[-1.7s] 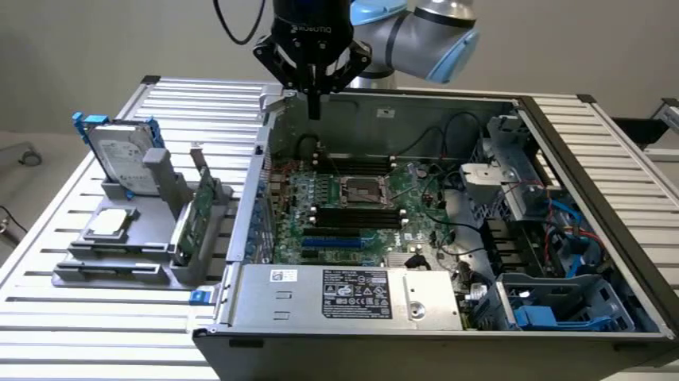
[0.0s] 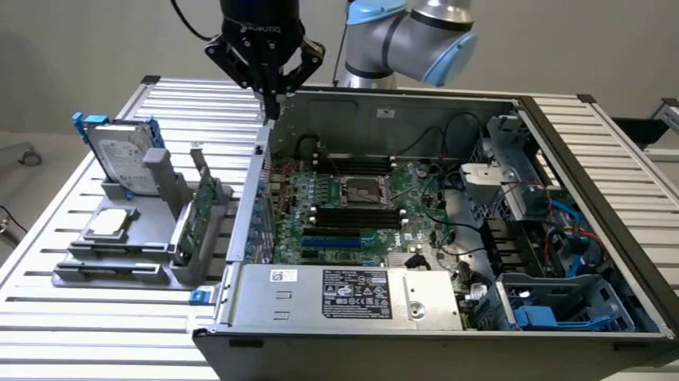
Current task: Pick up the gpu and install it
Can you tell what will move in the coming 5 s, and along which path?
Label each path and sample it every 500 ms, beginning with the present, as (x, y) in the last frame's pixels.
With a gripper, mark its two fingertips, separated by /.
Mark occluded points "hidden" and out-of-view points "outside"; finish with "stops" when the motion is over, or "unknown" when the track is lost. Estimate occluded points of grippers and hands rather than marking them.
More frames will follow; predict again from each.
gripper: (272, 115)/(271, 115) (252, 116)/(252, 116) (232, 117)/(232, 117) (213, 118)/(212, 118) (194, 121)/(194, 120) (177, 123)/(177, 123) (169, 126)/(169, 126) (168, 128)/(167, 128) (170, 129)/(169, 129) stops

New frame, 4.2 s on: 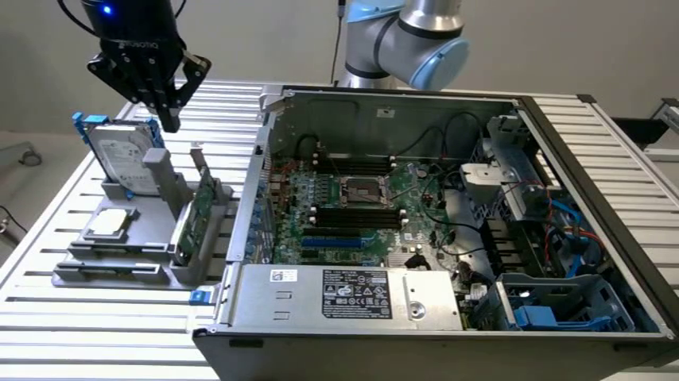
gripper: (173, 130)/(173, 130) (174, 130)/(173, 130) (174, 130)/(173, 130) (174, 130)/(173, 130) (181, 131)/(165, 130) (183, 137)/(162, 136) (182, 143)/(161, 142) (182, 150)/(161, 149) (182, 157)/(162, 156) (183, 164)/(163, 163) (184, 171)/(164, 170)

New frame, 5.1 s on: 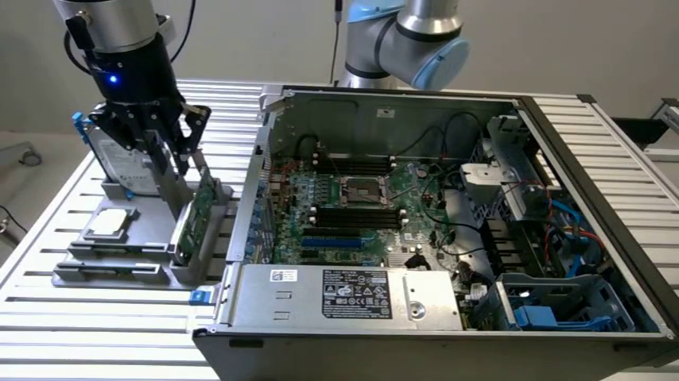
gripper: (184, 172)/(164, 172) (185, 179)/(165, 179) (186, 186)/(166, 185) (187, 192)/(168, 191) (189, 198)/(170, 197) (192, 204)/(173, 204) (194, 209)/(175, 208) (196, 213)/(178, 212) stops

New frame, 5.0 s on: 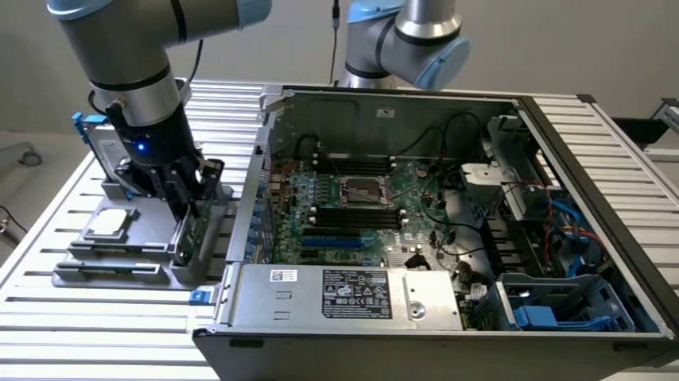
green graphics card: (194, 216) (194, 216) (194, 216) (194, 216) (192, 212) (189, 209) (187, 206) (184, 199) (180, 189) (177, 180) (178, 169)
gripper: (198, 213)/(180, 213) (199, 214)/(180, 213) (196, 214)/(183, 213) (195, 214)/(184, 213) (195, 214)/(184, 213) (194, 209)/(183, 209) (192, 201)/(180, 201) (189, 193)/(177, 192) (185, 182)/(172, 181) (181, 170)/(168, 169) (182, 157)/(168, 157)

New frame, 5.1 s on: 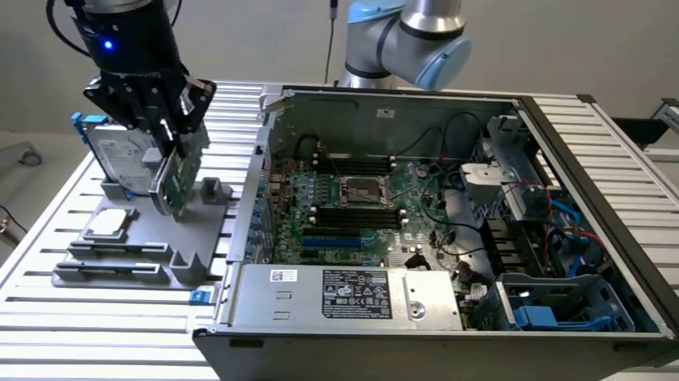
green graphics card: (178, 167) (188, 156) (198, 145) (212, 134) (228, 125) (246, 126) (266, 131) (289, 138) (311, 145) (332, 153) (351, 159)
gripper: (183, 155)/(169, 154) (191, 141)/(177, 141) (203, 127)/(188, 127) (218, 112)/(202, 111) (235, 101)/(219, 100) (255, 104)/(239, 103) (276, 112)/(260, 111) (297, 119)/(282, 118) (317, 126)/(302, 125) (337, 133)/(322, 132) (355, 140)/(341, 139)

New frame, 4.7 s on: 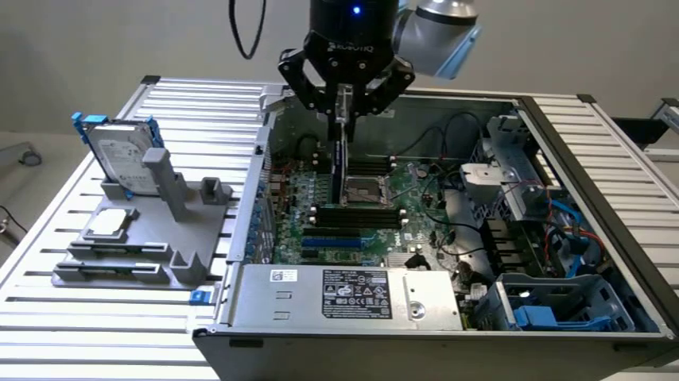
green graphics card: (341, 156) (358, 161) (375, 166) (388, 170) stops
gripper: (344, 136)/(330, 135) (363, 142)/(349, 141) (381, 148)/(367, 148) (393, 153)/(380, 153) stops

